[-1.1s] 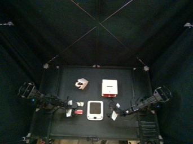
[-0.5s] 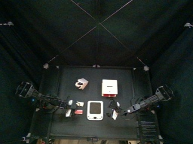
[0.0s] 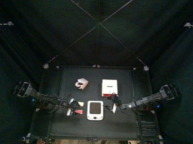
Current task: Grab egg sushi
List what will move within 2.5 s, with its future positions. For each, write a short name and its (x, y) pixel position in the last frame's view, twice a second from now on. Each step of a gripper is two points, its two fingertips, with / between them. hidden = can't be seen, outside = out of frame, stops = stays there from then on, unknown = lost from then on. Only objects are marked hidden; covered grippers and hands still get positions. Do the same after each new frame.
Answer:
robot's left gripper: (81, 107)/(79, 114) (83, 101)/(82, 108) (80, 100)/(80, 107) stops

